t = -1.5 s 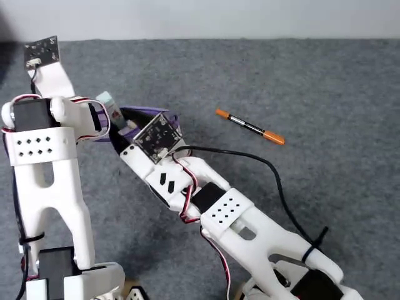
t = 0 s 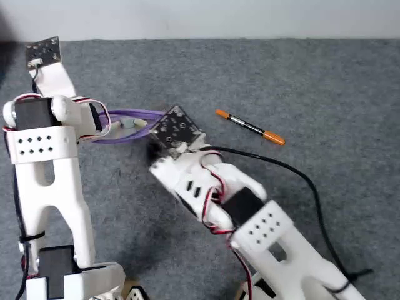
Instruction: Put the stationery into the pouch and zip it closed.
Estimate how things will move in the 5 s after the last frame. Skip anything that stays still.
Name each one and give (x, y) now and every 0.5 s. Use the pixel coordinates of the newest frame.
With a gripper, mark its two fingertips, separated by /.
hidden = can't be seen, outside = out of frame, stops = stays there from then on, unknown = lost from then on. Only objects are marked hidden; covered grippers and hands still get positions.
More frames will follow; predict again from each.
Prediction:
purple mesh zipper pouch: (121, 126) (117, 127) (112, 127) (117, 126) (123, 124) (124, 119) (126, 114) (127, 113) (127, 114) (131, 116) (132, 116)
green and white glue stick: hidden hidden (219, 211) (224, 207) (211, 140) (177, 119) (143, 97) (129, 95) hidden (153, 124) (153, 124)
pale yellow pen: (119, 126) (115, 127) (111, 128) (114, 127) (119, 126) hidden hidden hidden hidden hidden hidden
left gripper: (86, 119)/(91, 121) (81, 121)/(85, 122) (75, 122)/(79, 123) (80, 121)/(84, 122) (86, 118)/(91, 119) (89, 111)/(93, 113) (91, 105)/(96, 106) (93, 102)/(97, 103) (93, 102)/(97, 104) (95, 105)/(99, 106) (95, 106)/(99, 107)
right gripper: (149, 142)/(157, 136) (178, 177)/(189, 168) (208, 211)/(221, 199) (216, 207)/(226, 197) (199, 145)/(214, 137) (164, 120)/(181, 111) (129, 94)/(147, 84) (120, 89)/(136, 81) (139, 82)/(150, 77) (216, 108)/(231, 104) (237, 124)/(254, 114)

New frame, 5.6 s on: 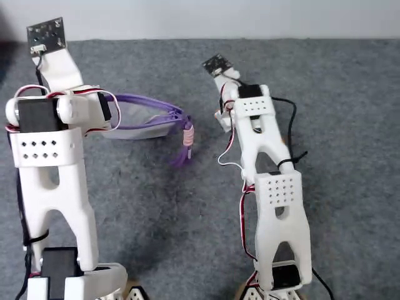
orange and black marker: (252, 127) (248, 132) (236, 139) (222, 146) (208, 153) (181, 147) (174, 142) (157, 138) (137, 135) (121, 132) (121, 132)
right gripper: (239, 131)/(251, 119) (241, 130)/(247, 124) (227, 129)/(233, 125) (210, 128)/(216, 124) (193, 127)/(199, 124) (162, 114)/(172, 109) (159, 111)/(171, 106) (151, 107)/(165, 100) (141, 103)/(159, 93) (135, 100)/(150, 90) (172, 121)/(176, 118)

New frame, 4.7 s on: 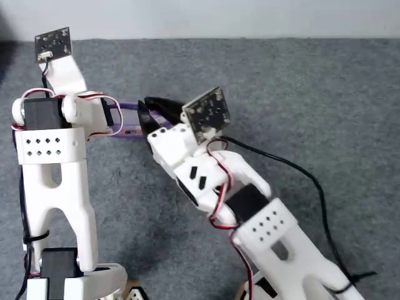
purple mesh zipper pouch: (133, 119) (133, 119) (148, 119) (149, 119) (149, 119) (146, 122) (149, 123) (193, 124) (222, 128) (229, 135) (233, 134)
green and white glue stick: hidden (150, 126) (162, 124) (163, 124) (163, 124) (161, 128) (159, 131) hidden (209, 144) (210, 143) (211, 137)
orange and black marker: (121, 132) (121, 132) (134, 131) (135, 130) (135, 130) (136, 123) (143, 117) (192, 121) hidden (224, 132) (227, 131)
white and peach pen: hidden (130, 129) (140, 127) (141, 127) (141, 127) (144, 125) (146, 123) hidden (214, 133) (215, 133) (217, 130)
left gripper: (97, 112)/(102, 113) (97, 112)/(102, 113) (113, 112)/(118, 113) (114, 112)/(119, 113) (114, 112)/(119, 113) (111, 106)/(116, 107) (118, 100)/(122, 101) (189, 94)/(193, 96) (211, 83)/(232, 85) (194, 84)/(230, 89) (175, 111)/(209, 117)
right gripper: (139, 100)/(145, 97) (194, 136)/(197, 131) (192, 148)/(209, 141) (193, 134)/(209, 128) (198, 129)/(206, 126) (193, 147)/(202, 143) (189, 166)/(200, 159) (199, 184)/(212, 176) (206, 187)/(220, 179) (211, 178)/(226, 169) (218, 164)/(234, 156)

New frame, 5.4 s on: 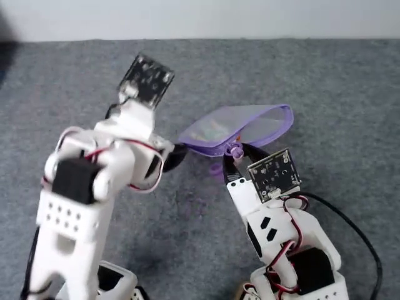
purple mesh zipper pouch: (238, 129) (239, 126) (239, 120) (239, 115) (239, 109) (238, 110) (238, 107) (246, 111) (243, 123) (232, 120) (229, 117)
green and white glue stick: (213, 131) (212, 129) hidden hidden hidden hidden hidden hidden (239, 117) (231, 115) hidden
orange and black marker: (231, 129) (232, 128) (229, 129) (225, 129) (222, 129) hidden hidden hidden (233, 113) (227, 111) hidden
pale yellow pen: (200, 136) hidden hidden hidden hidden hidden hidden hidden (235, 136) (230, 136) hidden
white and peach pen: (218, 127) (217, 126) hidden hidden hidden hidden hidden hidden (234, 117) (227, 116) hidden
left gripper: (161, 141)/(188, 146) (186, 142)/(219, 163) (196, 139)/(220, 154) (207, 136)/(221, 145) (218, 133)/(223, 136) (216, 135)/(221, 138) (203, 136)/(208, 139) (190, 139)/(194, 142) (189, 136)/(207, 145) (192, 127)/(228, 144) (198, 128)/(227, 142)
right gripper: (226, 151)/(241, 143) (225, 148)/(241, 139) (225, 148)/(241, 140) (225, 149)/(241, 140) (226, 149)/(241, 141) (248, 117)/(264, 109) (276, 90)/(291, 84) (298, 76)/(311, 72) (278, 75)/(291, 71) (249, 79)/(261, 74) (241, 85)/(254, 80)

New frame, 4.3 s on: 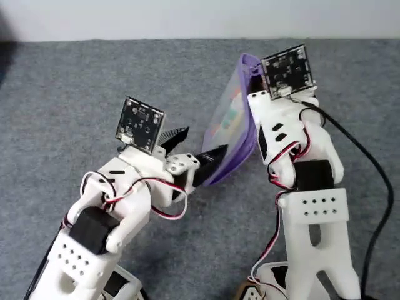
purple mesh zipper pouch: (234, 121) (230, 118) (226, 116) (227, 117) (231, 120) (235, 122) (299, 114) (274, 109) (247, 134) (223, 162) (214, 174)
green and white glue stick: (231, 115) hidden hidden hidden hidden (240, 139) hidden hidden hidden hidden (223, 166)
orange and black marker: (227, 111) hidden hidden hidden hidden hidden hidden hidden hidden hidden (224, 192)
pale yellow pen: (230, 136) hidden hidden hidden hidden hidden hidden hidden hidden (231, 154) (231, 154)
white and peach pen: (227, 116) hidden hidden hidden hidden hidden hidden hidden hidden hidden (229, 186)
left gripper: (189, 127)/(228, 144) (195, 128)/(228, 143) (201, 129)/(227, 141) (204, 129)/(225, 139) (205, 127)/(222, 136) (206, 126)/(219, 134) (159, 104)/(196, 113) (99, 109)/(137, 110) (58, 143)/(98, 136) (46, 163)/(85, 154) (49, 168)/(67, 164)
right gripper: (252, 77)/(264, 72) (244, 83)/(256, 77) (237, 88)/(249, 83) (246, 86)/(259, 80) (267, 77)/(280, 72) (288, 69)/(301, 64) (331, 63)/(345, 61) (292, 63)/(306, 59) (206, 105)/(217, 99) (171, 146)/(189, 134) (189, 163)/(207, 153)

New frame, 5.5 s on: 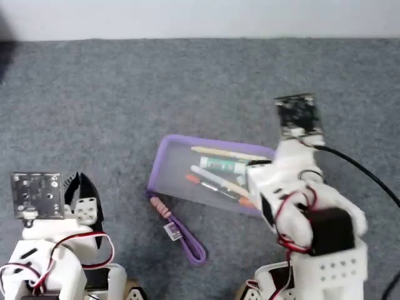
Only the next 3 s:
left gripper: (78, 172)/(81, 172) (95, 185)/(99, 184) (107, 193)/(111, 193) (114, 201)/(118, 201) stops
right gripper: (247, 164)/(252, 161) (266, 189)/(271, 186) (259, 202)/(264, 199) (254, 214)/(259, 211) (254, 219)/(259, 216) stops

